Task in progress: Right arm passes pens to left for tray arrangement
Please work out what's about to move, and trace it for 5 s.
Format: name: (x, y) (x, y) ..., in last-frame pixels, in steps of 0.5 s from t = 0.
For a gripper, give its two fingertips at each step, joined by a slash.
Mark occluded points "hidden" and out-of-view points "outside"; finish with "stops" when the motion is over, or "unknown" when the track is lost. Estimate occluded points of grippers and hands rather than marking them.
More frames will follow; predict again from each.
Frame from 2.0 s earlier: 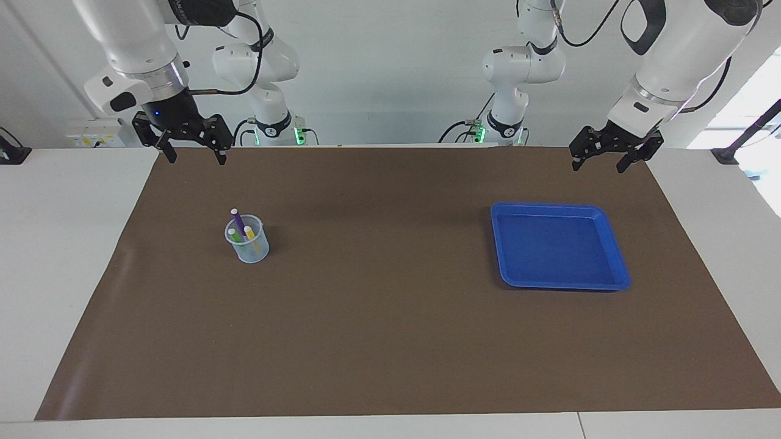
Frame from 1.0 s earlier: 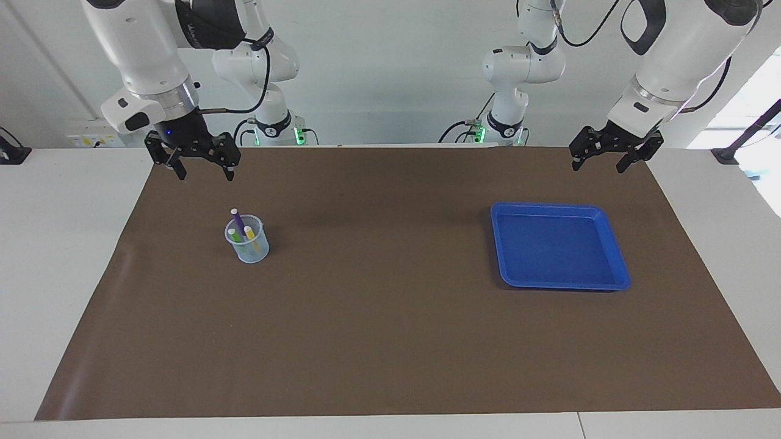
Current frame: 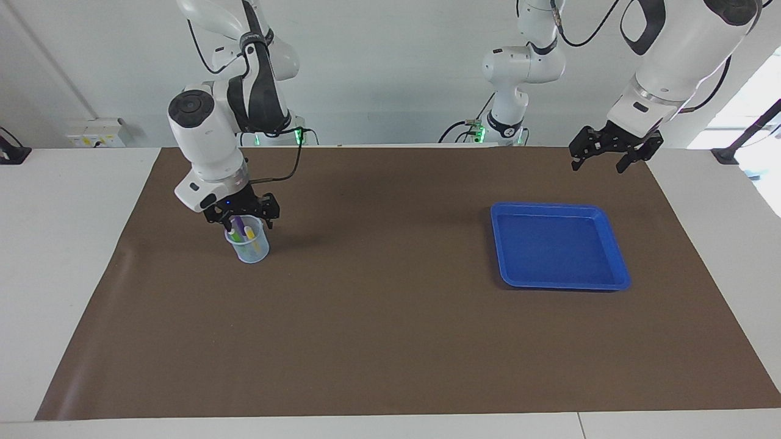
yellow pen: (254, 241) (254, 241) (254, 241) (254, 241) (253, 238) (244, 213) (253, 189) (313, 180) (404, 165) (464, 153) (491, 149)
robot's left gripper: (577, 167)/(618, 169) (577, 167)/(618, 169) (577, 167)/(618, 169) (577, 167)/(618, 169) (577, 167)/(618, 169) (577, 167)/(619, 169) (576, 168)/(615, 170) (568, 165)/(598, 168) (559, 160)/(573, 157) (548, 155)/(548, 152) (541, 156)/(530, 148)
robot's right gripper: (232, 229)/(270, 227) (239, 231)/(268, 229) (240, 230)/(266, 228) (247, 233)/(258, 232) (247, 232)/(254, 231) (231, 202)/(239, 201) (234, 172)/(241, 171) (284, 170)/(290, 168) (378, 156)/(382, 154) (443, 144)/(447, 142) (467, 144)/(471, 142)

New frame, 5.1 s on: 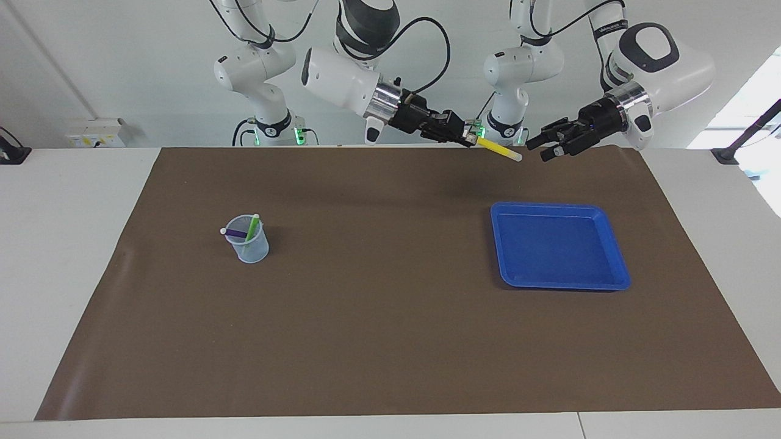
yellow pen: (497, 149) (502, 149) (507, 149) (508, 150) (508, 150) (508, 150) (508, 152) (505, 164) (514, 187) (525, 201) (529, 217)
robot's left gripper: (543, 157)/(529, 147) (544, 158)/(526, 147) (527, 158)/(511, 147) (520, 159)/(509, 151) (513, 157)/(510, 155) (513, 157)/(510, 155) (515, 158)/(512, 155) (515, 171)/(513, 168) (520, 196)/(521, 193) (531, 212)/(535, 211) (527, 230)/(533, 229)
robot's right gripper: (472, 143)/(476, 142) (480, 143)/(484, 142) (483, 143)/(487, 142) (483, 143)/(487, 142) (483, 144)/(487, 143) (483, 145)/(487, 144) (463, 152)/(483, 146) (423, 167)/(444, 159) (354, 198)/(381, 194) (276, 211)/(313, 212) (217, 197)/(258, 196)

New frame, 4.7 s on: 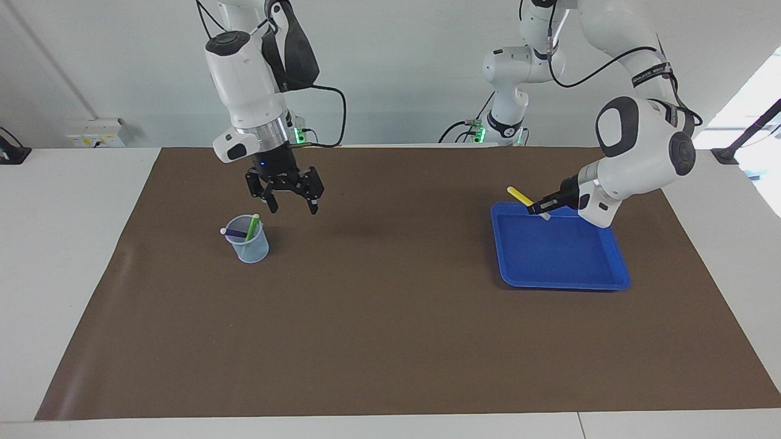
yellow pen: (528, 204) (530, 223) (530, 228) (530, 233) stops
robot's left gripper: (533, 219)/(538, 218) (528, 234)/(534, 234) (531, 239)/(537, 239) (528, 244)/(534, 244) (524, 244)/(538, 244) (520, 244)/(550, 244) (524, 237)/(555, 237) (530, 209)/(564, 209) (527, 175)/(556, 172) (531, 162)/(547, 161) (533, 154)/(539, 154)
robot's right gripper: (253, 210)/(292, 210) (206, 186)/(248, 186) (183, 160)/(228, 163) (182, 171)/(228, 175) (203, 202)/(245, 205) (189, 218)/(228, 219) (206, 232)/(238, 233) (213, 235)/(239, 236) (220, 233)/(238, 234) (221, 233)/(237, 234) (224, 232)/(230, 233)

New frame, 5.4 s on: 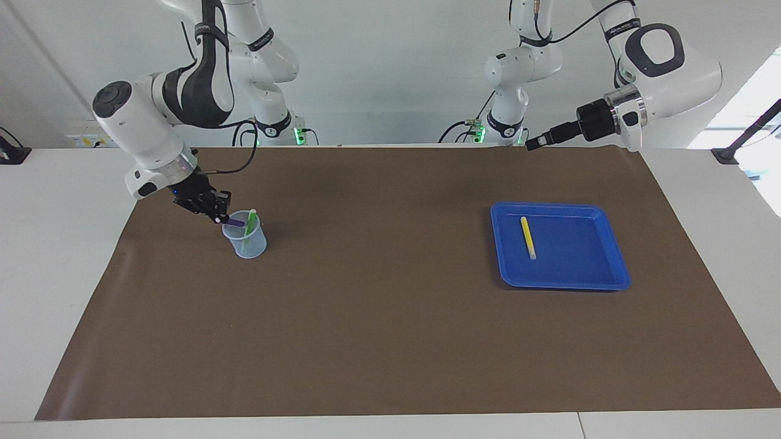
purple pen: (239, 223) (248, 213) (292, 195) (379, 185) (440, 170) (473, 169) (479, 168) (482, 165) stops
robot's left gripper: (529, 147)/(529, 147) (528, 149)/(518, 145) (513, 156)/(498, 149) (494, 153)/(483, 145) (480, 155)/(470, 146) (471, 158)/(462, 149) (472, 163)/(463, 155) (476, 167)/(470, 162) (481, 169)/(477, 165) stops
robot's right gripper: (220, 222)/(227, 223) (213, 196)/(220, 196) (272, 189)/(277, 190) (358, 178)/(362, 179) (417, 162)/(421, 165) (451, 164)/(455, 167) (456, 160)/(460, 163) (461, 157)/(464, 160) stops

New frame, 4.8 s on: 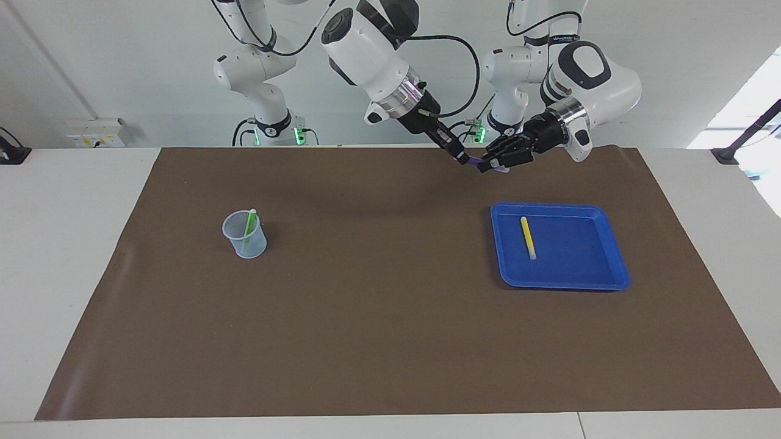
purple pen: (486, 165) (486, 165) (493, 172) (520, 194) (551, 198) (576, 210) (564, 225) (560, 233) stops
green pen: (249, 229) (249, 229) (249, 229) (249, 229) (249, 229) (249, 229) (249, 229) (249, 230) (251, 232) (264, 226) (287, 210)
robot's left gripper: (481, 169)/(478, 166) (486, 171)/(482, 168) (499, 188)/(497, 185) (519, 201)/(520, 198) (546, 203)/(551, 201) (575, 216)/(582, 215) (562, 230)/(569, 230) (559, 235)/(566, 235) (559, 237)/(566, 237) (555, 239)/(572, 237) (551, 239)/(578, 236)
robot's right gripper: (460, 157)/(466, 161) (438, 159)/(457, 173) (363, 180)/(390, 190) (293, 196)/(329, 199) (230, 213)/(269, 213) (233, 221)/(267, 222) (236, 214)/(263, 216) (240, 216)/(264, 217) (250, 216)/(256, 217) (244, 207)/(251, 208) (250, 177)/(257, 177)

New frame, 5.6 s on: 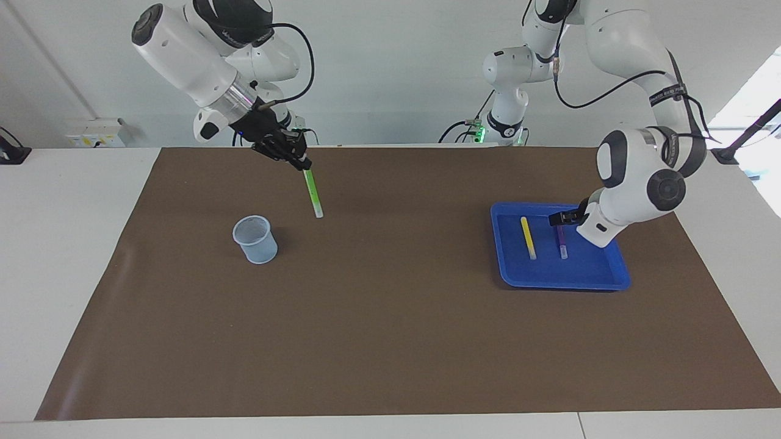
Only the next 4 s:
green pen: (314, 193) (410, 169) (448, 168) (482, 160) (493, 162) (505, 161) stops
robot's left gripper: (555, 219)/(586, 215) (549, 184)/(573, 180) (547, 167)/(554, 161) (542, 172)/(534, 160) (535, 177)/(524, 161) (521, 180)/(509, 165) (520, 181)/(508, 167) (513, 179)/(507, 170) (511, 177)/(507, 172)
robot's right gripper: (313, 166)/(318, 165) (396, 144)/(401, 143) (447, 143)/(451, 143) (469, 135)/(473, 134) (484, 137)/(488, 137) (494, 137)/(498, 137) stops

